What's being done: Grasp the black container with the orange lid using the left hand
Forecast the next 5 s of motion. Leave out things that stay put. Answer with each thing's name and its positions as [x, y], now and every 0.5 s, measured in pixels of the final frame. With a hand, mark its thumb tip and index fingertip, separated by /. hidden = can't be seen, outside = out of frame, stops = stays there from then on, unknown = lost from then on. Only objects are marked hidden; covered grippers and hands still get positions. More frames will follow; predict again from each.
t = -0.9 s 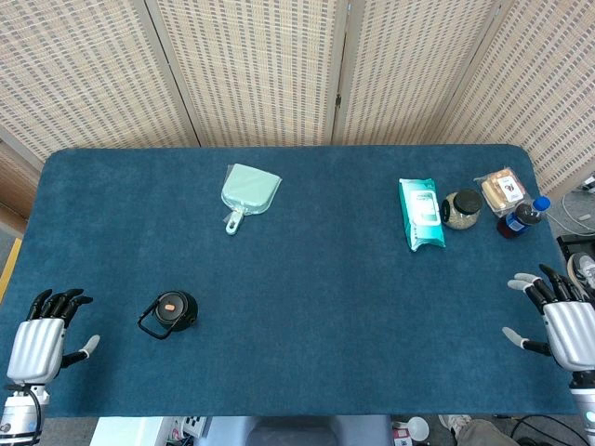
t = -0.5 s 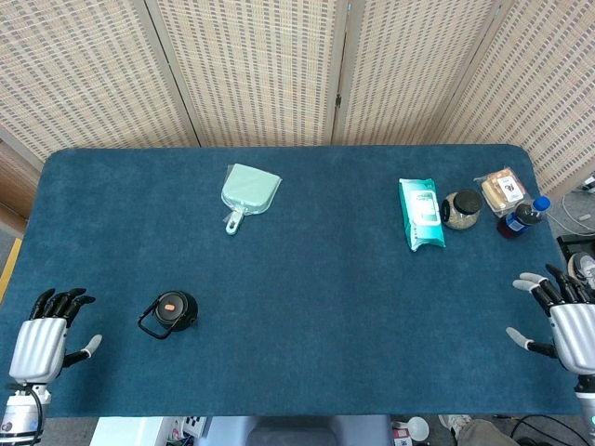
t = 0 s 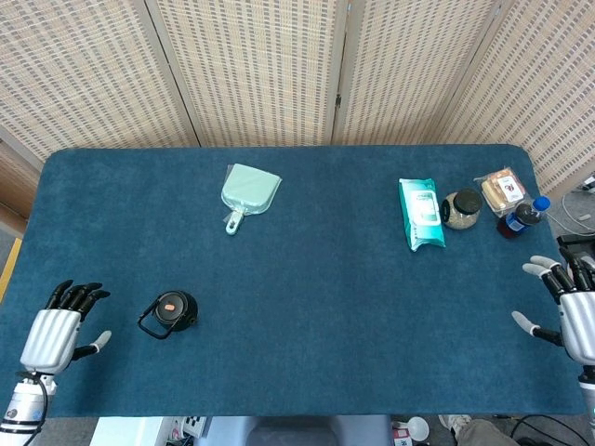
left robot hand: [110, 333]/[109, 294] [130, 338]/[138, 292] [145, 343]/[159, 293] [151, 339]/[157, 300] [155, 340]/[158, 303] [158, 345]/[159, 308] [159, 348]/[160, 313] [160, 351]/[162, 316] [162, 353]/[164, 320] [165, 356]/[166, 326] [169, 359]/[169, 331]
right robot hand: [513, 313]/[523, 267] [517, 314]/[528, 268] [520, 315]/[531, 270] [520, 317]/[532, 272] [521, 319]/[533, 273] [522, 319]/[533, 274] [524, 321]/[536, 276] [526, 324]/[539, 277] stops

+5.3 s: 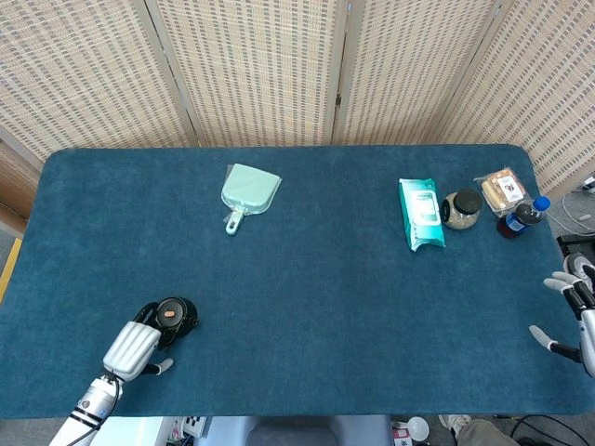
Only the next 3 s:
black teapot with orange-knobbed lid: [173, 320] [174, 321] [177, 328] [168, 330] [156, 319] [150, 314] [147, 315]
left robot hand: [172, 361]/[170, 334] [176, 359]/[173, 332] [182, 342]/[170, 324] [178, 327]/[159, 318] [166, 311]/[148, 308] [156, 302]/[143, 303] [154, 304]/[142, 305]

